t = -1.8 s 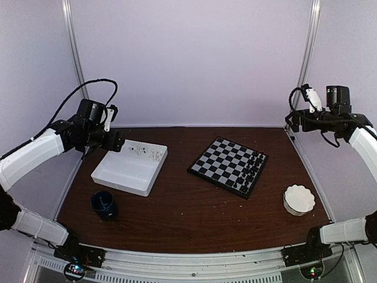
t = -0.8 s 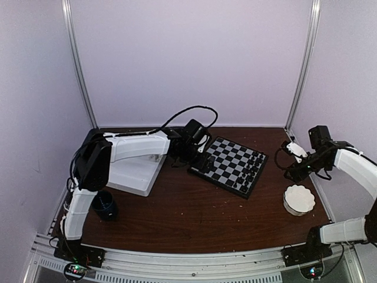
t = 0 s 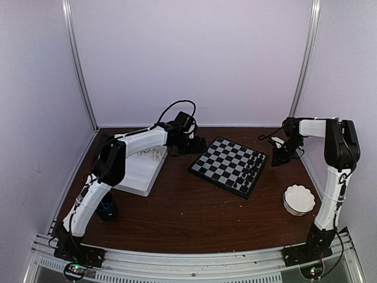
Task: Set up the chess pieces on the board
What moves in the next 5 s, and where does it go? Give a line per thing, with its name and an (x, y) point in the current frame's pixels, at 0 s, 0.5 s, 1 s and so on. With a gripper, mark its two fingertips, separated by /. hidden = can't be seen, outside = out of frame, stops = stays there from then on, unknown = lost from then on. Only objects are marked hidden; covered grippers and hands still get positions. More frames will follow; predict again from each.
black and grey chessboard: (229, 166) (229, 166) (231, 169) (234, 171) (231, 172) (230, 172) (230, 172) (230, 172) (235, 180) (238, 186) (241, 193)
robot's left gripper: (192, 153)/(208, 151) (198, 157)/(212, 155) (200, 169)/(214, 169) (200, 183)/(215, 183) (196, 186)/(210, 187) (193, 160)/(202, 158) (196, 167)/(204, 165) (198, 169)/(201, 168) (202, 180)/(204, 180) (204, 190)/(206, 190) (205, 198)/(207, 198)
robot's right gripper: (273, 165)/(275, 165) (271, 164)/(273, 164) (267, 162)/(269, 163) (265, 167)/(267, 167) (264, 177)/(268, 177) (261, 162)/(266, 163) (259, 165)/(262, 166) (259, 168)/(260, 168) (266, 178)/(267, 178) (270, 182)/(270, 182) (272, 184)/(273, 185)

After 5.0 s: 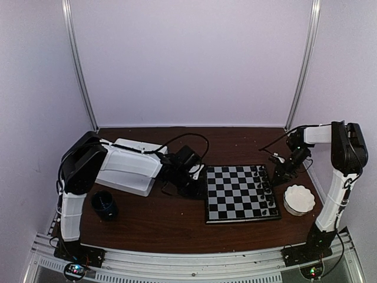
robot's left gripper: (205, 199)/(206, 199) (200, 195)/(206, 198) (192, 199)/(199, 202) (191, 198)/(200, 202) (190, 197)/(199, 201) (190, 197)/(199, 201) (190, 197)/(199, 201) (189, 198)/(198, 202) (190, 198)/(199, 202) (189, 199)/(198, 203) (186, 188)/(195, 192)
robot's right gripper: (272, 184)/(273, 185) (280, 166)/(283, 166) (272, 183)/(273, 179) (272, 195)/(272, 190) (271, 197)/(270, 193) (269, 197)/(269, 193) (269, 199)/(269, 195) (267, 199)/(267, 198) (265, 199)/(265, 198) (263, 199)/(263, 197) (260, 190)/(260, 186)

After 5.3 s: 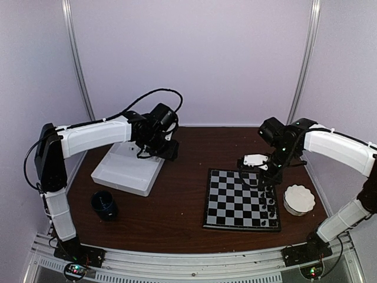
white plastic tray: (130, 167) (130, 167) (131, 167) (144, 173) (156, 188) (160, 198) (161, 203) stops
white chess pawn: hidden hidden hidden hidden hidden (179, 190) (183, 198) (183, 198) (183, 198) hidden hidden
white chess pawn: hidden hidden hidden hidden hidden (179, 193) (182, 201) (182, 201) (182, 201) hidden hidden
robot's left gripper: (165, 154)/(177, 157) (151, 168)/(161, 172) (155, 176)/(156, 176) (159, 189)/(159, 189) (158, 211)/(158, 211) (156, 231)/(156, 231) (152, 228)/(153, 238) (144, 146)/(157, 161) (110, 138)/(126, 140) (110, 135)/(126, 136) (111, 135)/(127, 137)
robot's right gripper: (260, 186)/(260, 181) (259, 186)/(260, 181) (260, 187)/(261, 183) (260, 187)/(261, 182) (260, 187)/(261, 183) (256, 185)/(257, 181) (249, 186)/(249, 181) (213, 185)/(214, 176) (188, 196)/(188, 189) (184, 202)/(184, 196) (183, 202)/(183, 198)

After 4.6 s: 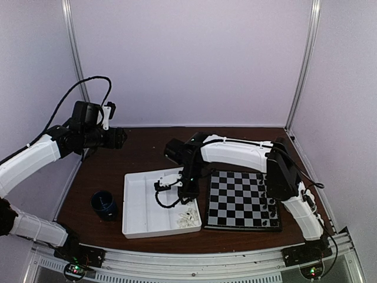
white chess pawn: hidden hidden (182, 199) hidden hidden (218, 203) (222, 215) (221, 218) stops
robot's left gripper: (110, 135)/(126, 136) (112, 135)/(127, 137) (114, 137)/(129, 139) (115, 138)/(130, 140) (115, 138)/(131, 140) (117, 140)/(132, 142) stops
robot's right gripper: (184, 203)/(184, 197) (183, 203)/(183, 199) (182, 199)/(182, 199) (182, 200)/(182, 198) (181, 201)/(181, 200) (200, 190)/(200, 190) (222, 213)/(222, 213) (221, 216)/(221, 215) (221, 218)/(221, 218) (224, 221)/(223, 216) (201, 195)/(200, 190)

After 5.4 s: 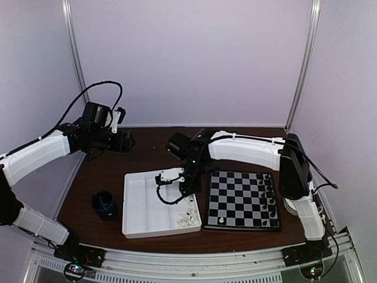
white chess pawn: (184, 198) hidden hidden hidden hidden hidden hidden (223, 213) stops
robot's right gripper: (185, 196)/(185, 191) (183, 201)/(183, 196) (184, 199)/(184, 198) (195, 190)/(195, 189) (221, 209)/(221, 208) (220, 209)/(220, 208) (222, 211)/(222, 210) (223, 211)/(223, 207) (203, 190)/(203, 186) (189, 193)/(189, 190) (190, 194)/(190, 191)

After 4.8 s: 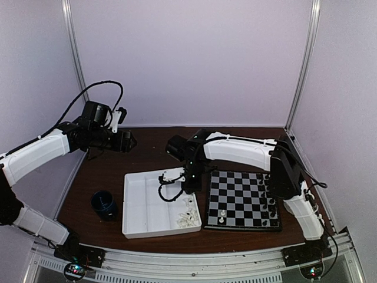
robot's right gripper: (189, 193)/(189, 190) (190, 194)/(190, 192) (190, 194)/(190, 192) (189, 193)/(189, 191) (189, 193)/(189, 192) (189, 194)/(189, 194) (188, 194)/(188, 190) (188, 193)/(188, 187) (191, 193)/(190, 189) (190, 192)/(190, 189) (187, 186)/(186, 182)

